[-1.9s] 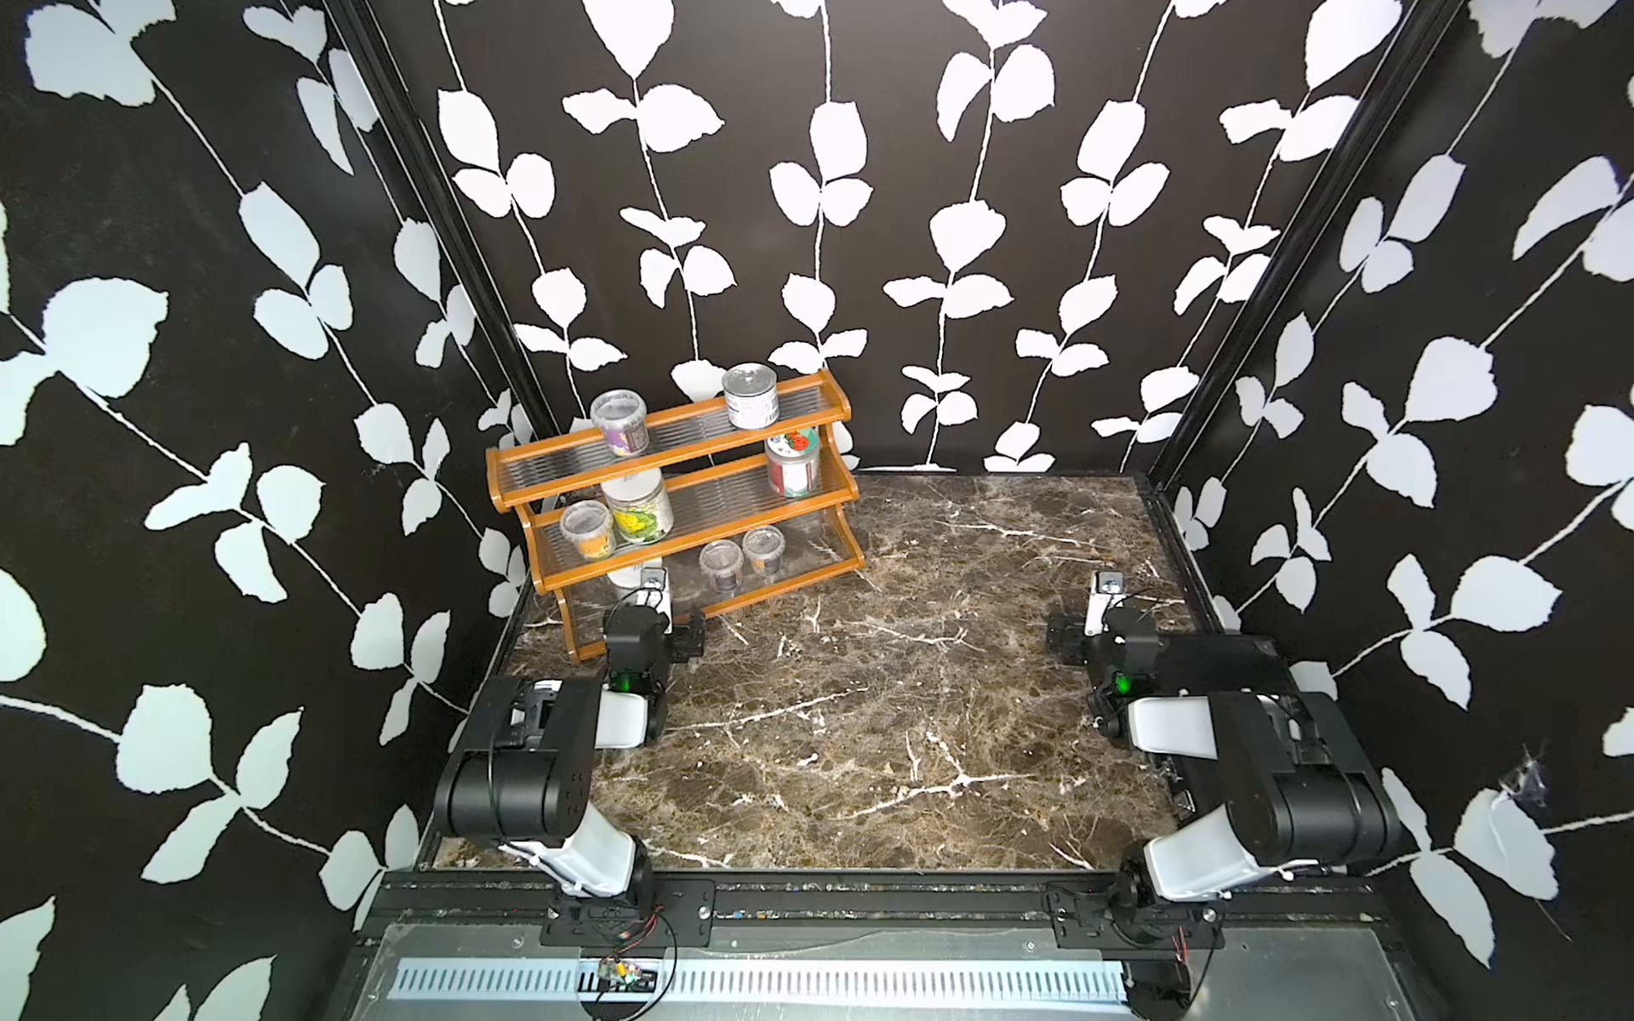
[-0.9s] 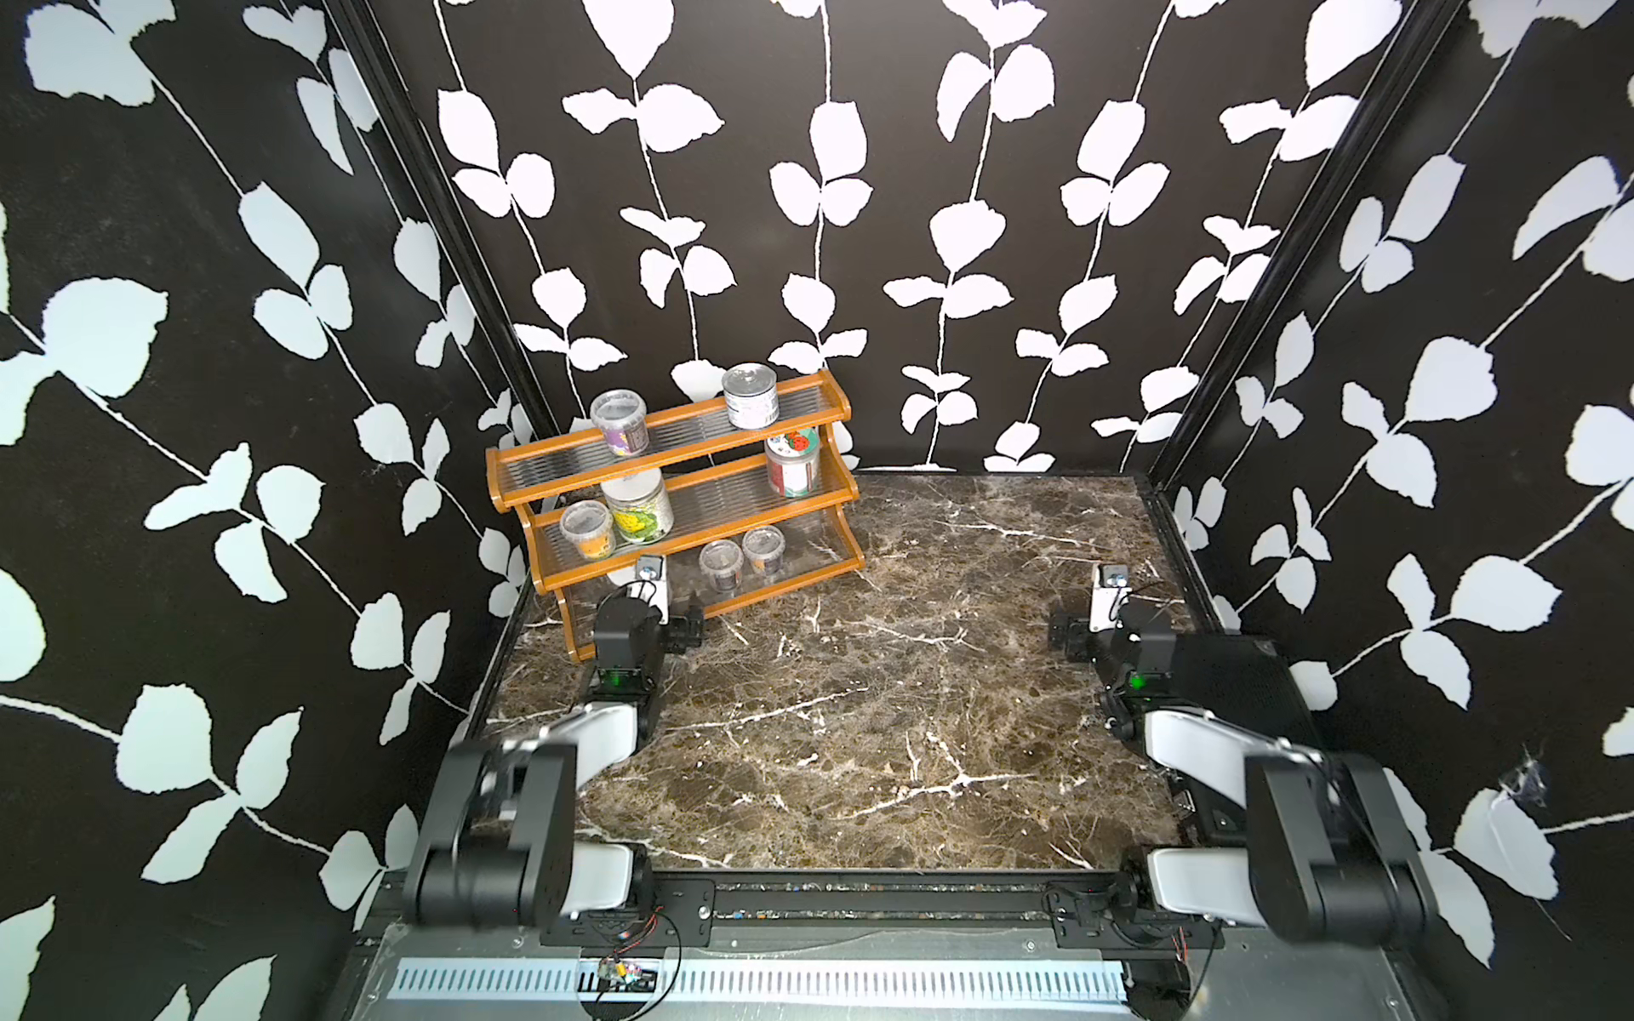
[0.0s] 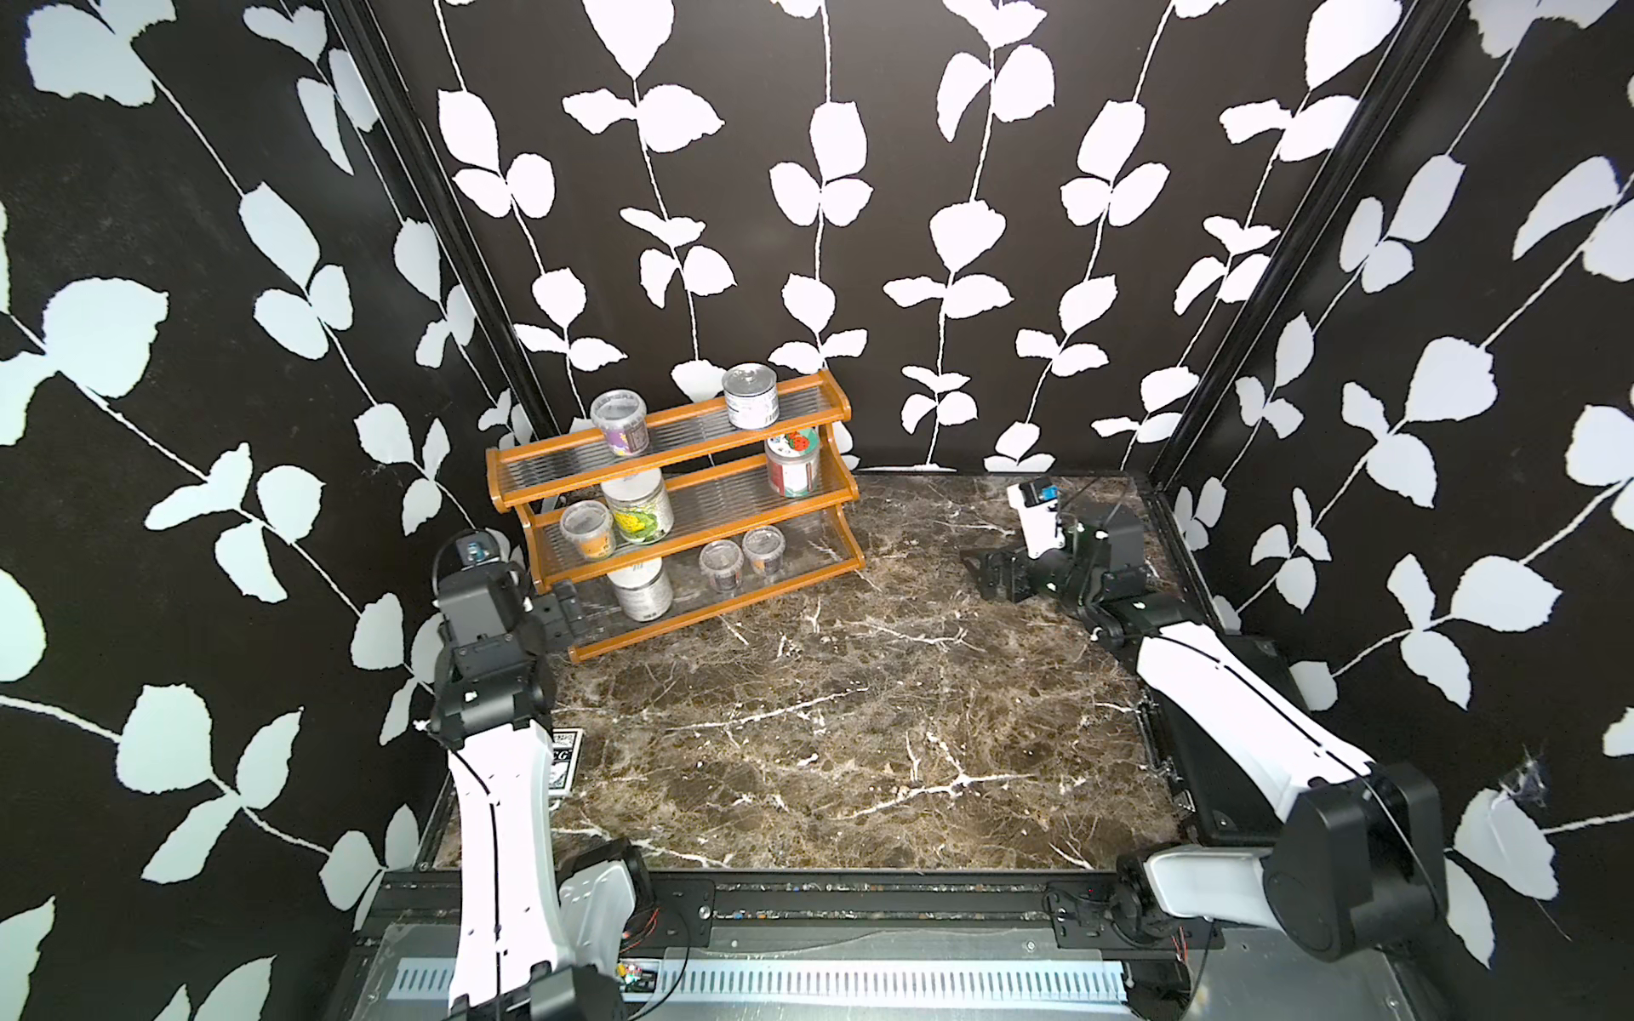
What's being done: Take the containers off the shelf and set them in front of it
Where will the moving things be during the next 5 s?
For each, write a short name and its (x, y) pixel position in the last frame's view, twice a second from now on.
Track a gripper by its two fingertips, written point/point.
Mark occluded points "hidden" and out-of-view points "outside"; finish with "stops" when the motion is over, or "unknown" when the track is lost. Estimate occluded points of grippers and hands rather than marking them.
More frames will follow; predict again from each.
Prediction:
orange three-tier shelf: (677, 510) (677, 510) (677, 510) (677, 510) (677, 510) (677, 510) (677, 510) (692, 513) (717, 518) (784, 531) (860, 529)
clear tub with purple label: (620, 424) (620, 424) (620, 424) (620, 424) (620, 424) (620, 424) (620, 424) (636, 425) (661, 429) (728, 436) (813, 430)
white can with silver lid: (751, 396) (751, 396) (751, 396) (751, 396) (751, 396) (751, 396) (751, 396) (766, 401) (794, 411) (866, 431) (948, 440)
clear tub with orange label: (587, 528) (587, 528) (587, 528) (587, 528) (587, 528) (587, 528) (587, 528) (600, 530) (623, 531) (677, 531) (751, 516)
can with yellow-green label: (638, 505) (638, 505) (638, 505) (638, 505) (638, 505) (638, 505) (638, 505) (651, 508) (674, 510) (730, 516) (805, 509)
can with red label: (794, 462) (794, 462) (794, 462) (794, 462) (794, 462) (794, 462) (794, 462) (808, 468) (835, 477) (896, 503) (971, 518)
white can with white lid: (641, 587) (641, 587) (641, 587) (641, 587) (641, 587) (641, 587) (641, 587) (652, 590) (671, 592) (720, 597) (784, 587)
small clear tub with reddish contents: (723, 567) (723, 567) (723, 567) (723, 567) (723, 567) (723, 567) (723, 567) (734, 571) (753, 577) (802, 592) (863, 592)
small clear tub: (763, 551) (763, 551) (763, 551) (763, 551) (763, 551) (763, 551) (763, 551) (776, 557) (797, 564) (848, 587) (911, 593)
robot's left gripper: (483, 621)/(560, 593) (476, 610)/(542, 583) (497, 586)/(549, 568) (498, 573)/(541, 562) (518, 583)/(552, 576) (532, 579)/(549, 576) (538, 578)/(547, 576) (541, 577)/(548, 575) (575, 576)/(580, 574) (626, 567)/(632, 567) (698, 543)/(703, 543)
robot's right gripper: (961, 555)/(1014, 535) (911, 542)/(961, 521) (882, 533)/(931, 514) (859, 510)/(907, 492) (833, 503)/(880, 487) (833, 488)/(875, 474) (834, 480)/(857, 473) (841, 476)/(848, 474) (880, 497)/(888, 495) (943, 531)/(950, 530) (1017, 551)/(1026, 551)

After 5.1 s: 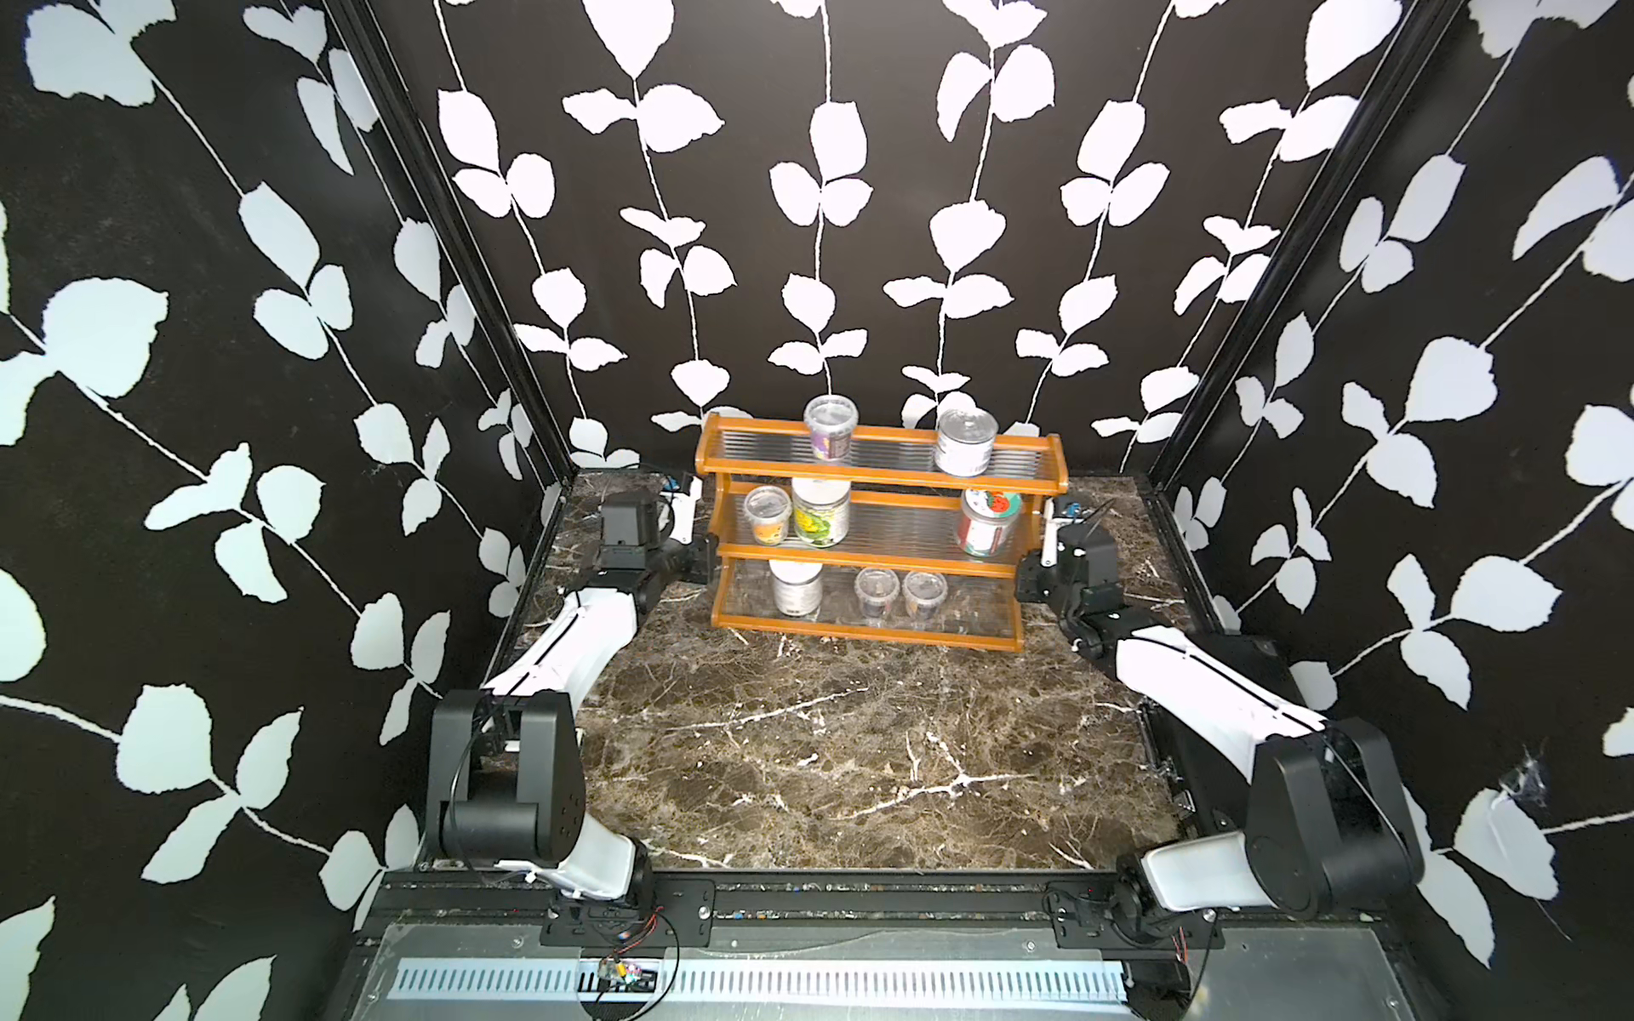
robot's left gripper: (710, 540)/(715, 541) (728, 538)/(733, 539) (725, 541)/(730, 541) (714, 537)/(734, 540) (684, 528)/(725, 532) (676, 493)/(736, 505) (748, 419)/(808, 445) (796, 392)/(850, 421) (813, 390)/(865, 419) (826, 394)/(873, 419) (837, 403)/(871, 422)
robot's right gripper: (1030, 554)/(1038, 554) (1046, 547)/(1054, 547) (1040, 536)/(1048, 536) (1041, 536)/(1058, 536) (1041, 532)/(1084, 530) (1012, 543)/(1062, 533) (979, 550)/(1022, 531) (965, 548)/(1011, 527) (959, 534)/(1006, 514) (979, 516)/(1033, 491) (985, 512)/(1041, 487)

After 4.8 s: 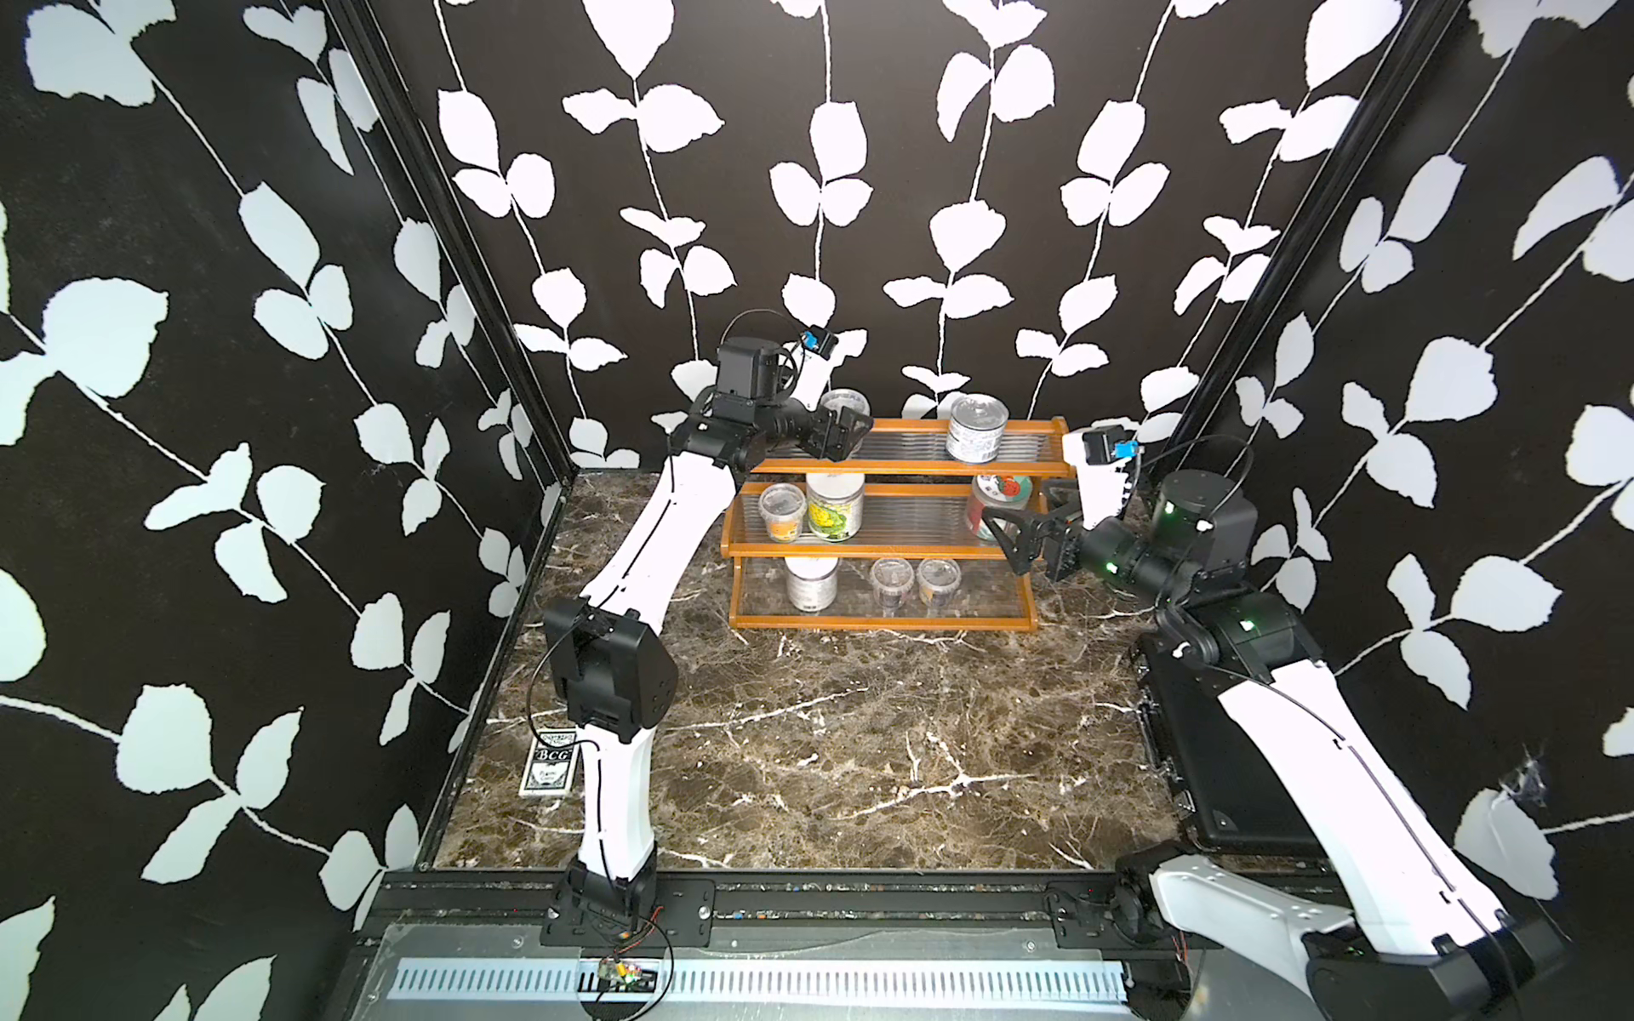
clear tub with purple label: (842, 424) (842, 421) (831, 521) (820, 620) (773, 675) (757, 683) stops
robot's left gripper: (833, 400)/(874, 423) (838, 404)/(871, 422) (839, 428)/(875, 452) (804, 605)/(842, 627) (755, 666)/(794, 680) (741, 669)/(780, 678) (723, 672)/(782, 685) (705, 621)/(772, 636) (742, 529)/(809, 559) (781, 525)/(841, 553) (771, 515)/(831, 537)
robot's right gripper: (983, 513)/(1039, 488) (985, 512)/(1042, 486) (979, 523)/(1033, 495) (951, 602)/(996, 561) (935, 623)/(978, 578) (935, 623)/(979, 578) (938, 612)/(987, 571) (955, 587)/(1011, 557) (968, 569)/(1028, 543) (966, 470)/(1033, 449) (952, 428)/(1016, 412)

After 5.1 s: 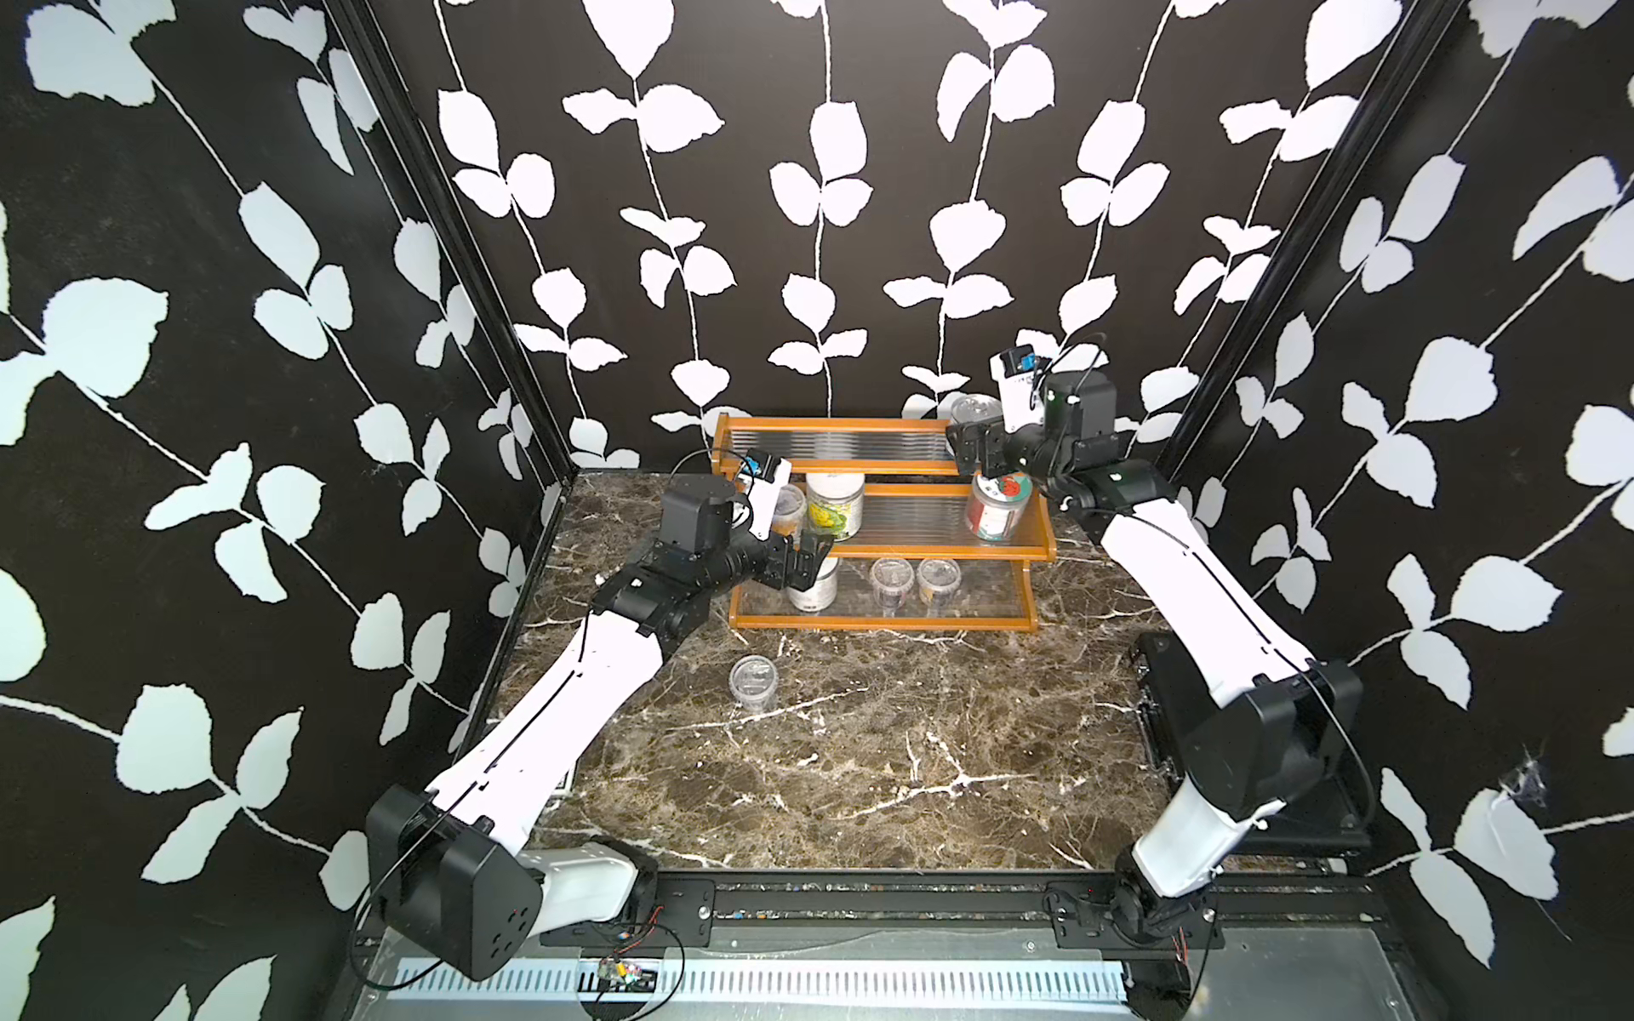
white can with silver lid: (973, 426) (968, 426) (975, 445) (901, 601) (834, 665) (822, 679) stops
robot's left gripper: (770, 518)/(830, 539) (767, 516)/(827, 534) (759, 507)/(818, 520) (763, 494)/(821, 505) (759, 514)/(816, 524) (749, 526)/(808, 536) (749, 530)/(807, 541) (747, 530)/(806, 541) (742, 542)/(801, 557) (741, 537)/(803, 551) (748, 508)/(808, 519)
robot's right gripper: (947, 430)/(1009, 414) (949, 431)/(993, 419) (948, 451)/(992, 429) (883, 621)/(915, 586) (817, 684)/(840, 647) (810, 701)/(832, 664) (812, 703)/(835, 660) (817, 703)/(841, 659) (835, 706)/(864, 654) (918, 625)/(969, 582) (968, 605)/(1028, 572)

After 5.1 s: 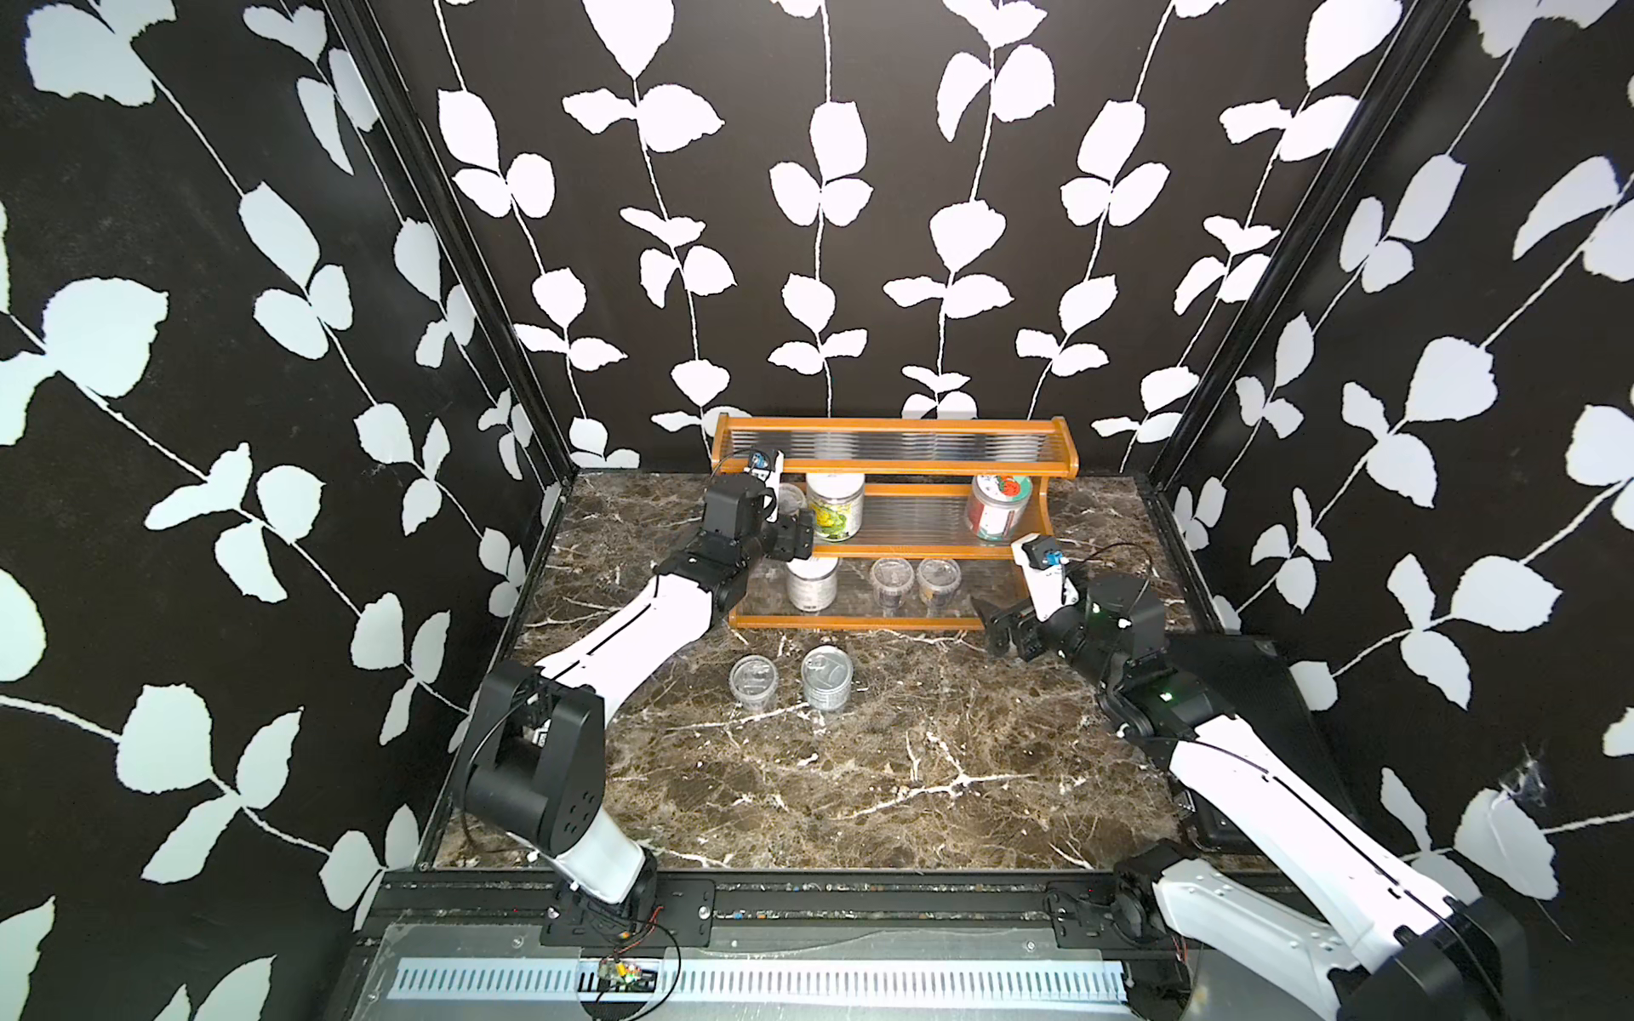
clear tub with orange label: (781, 510) (781, 510) (779, 512) (785, 531) (876, 612) (912, 661) (909, 674) hidden (901, 679) stops
robot's left gripper: (752, 502)/(811, 513) (765, 500)/(807, 510) (763, 500)/(804, 510) (763, 515)/(805, 530) (850, 586)/(891, 611) (895, 638)/(934, 661) (889, 662)/(926, 683) (886, 661)/(926, 682) (875, 654)/(929, 685) (861, 597)/(923, 628) (799, 519)/(862, 534)
robot's right gripper: (973, 600)/(1033, 567) (982, 592)/(1044, 560) (980, 587)/(1041, 556) (971, 585)/(1028, 552) (990, 575)/(1051, 547) (1029, 570)/(1099, 550) stops

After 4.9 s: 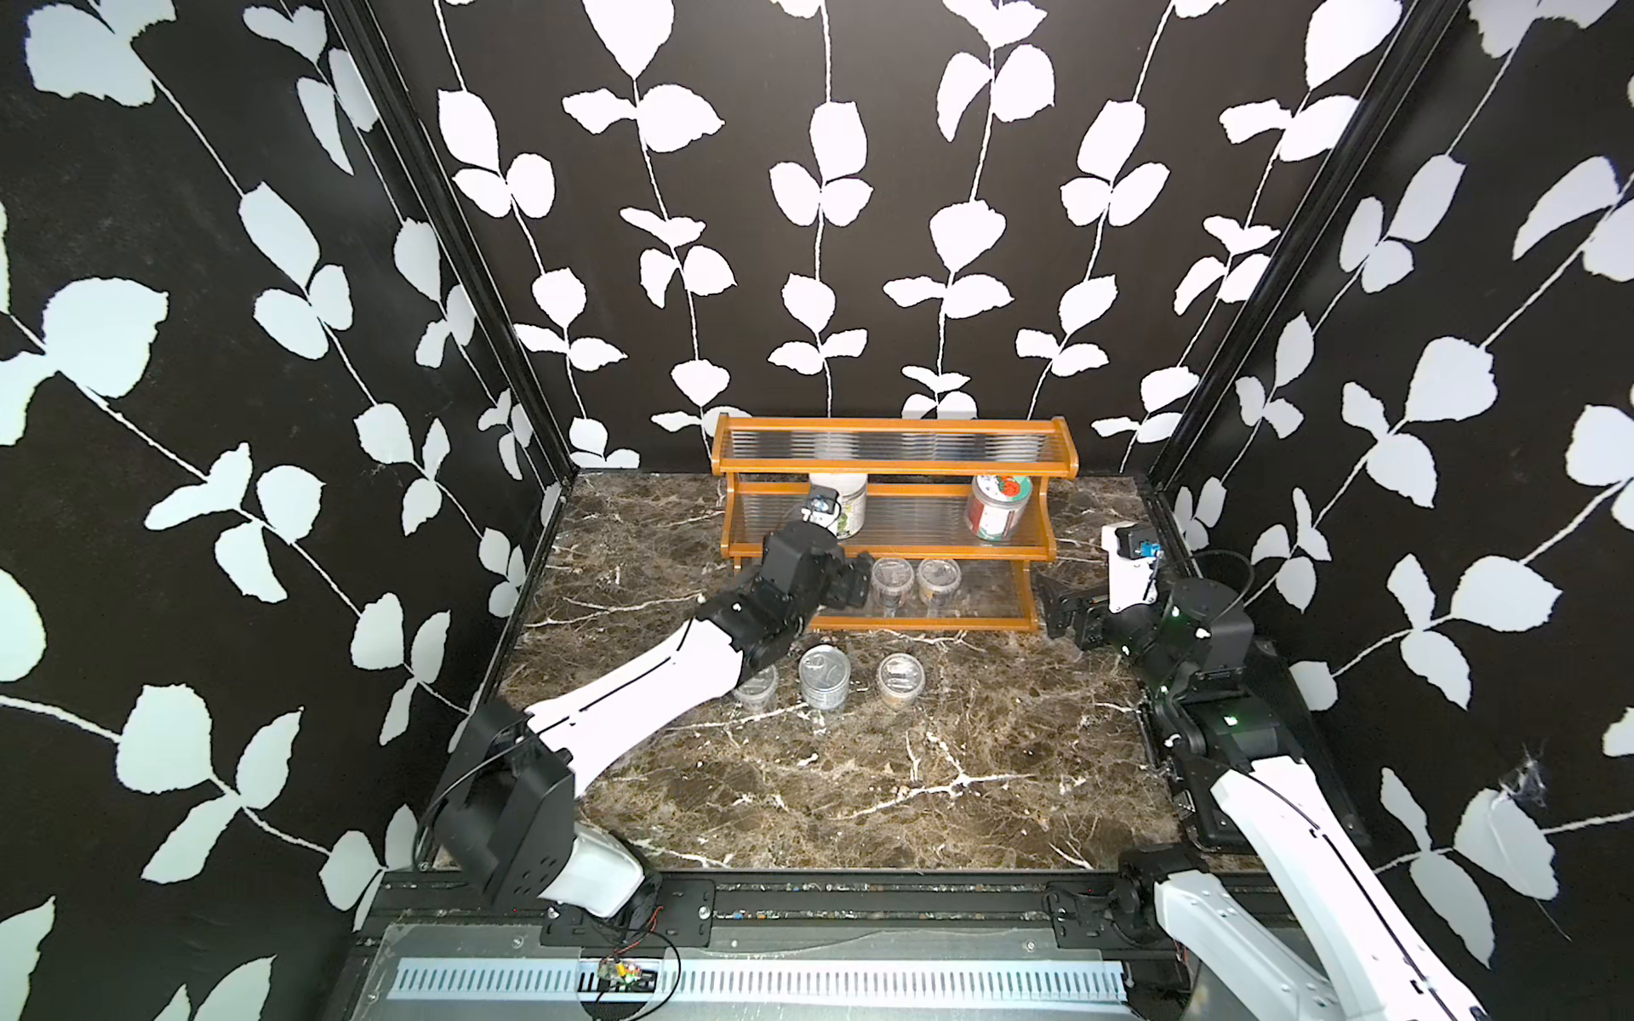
can with yellow-green label: (837, 503) (837, 503) (839, 503) (842, 503) (853, 523) (901, 565) (963, 636) (1000, 665) (1001, 668) (993, 670) (987, 675)
robot's left gripper: (801, 538)/(866, 556) (803, 495)/(865, 507) (806, 486)/(867, 497) (822, 483)/(869, 494) (819, 500)/(867, 512) (886, 556)/(936, 580) (959, 637)/(1007, 668) (982, 643)/(1029, 672) (975, 649)/(1021, 677) (966, 651)/(1013, 679) (953, 655)/(1008, 689)
robot's right gripper: (1039, 576)/(1107, 560) (1040, 575)/(1109, 559) (1035, 572)/(1102, 556) (1030, 571)/(1096, 554) (1029, 570)/(1094, 554) (1039, 574)/(1105, 560) (1065, 586)/(1135, 580) (1079, 588)/(1152, 587) stops

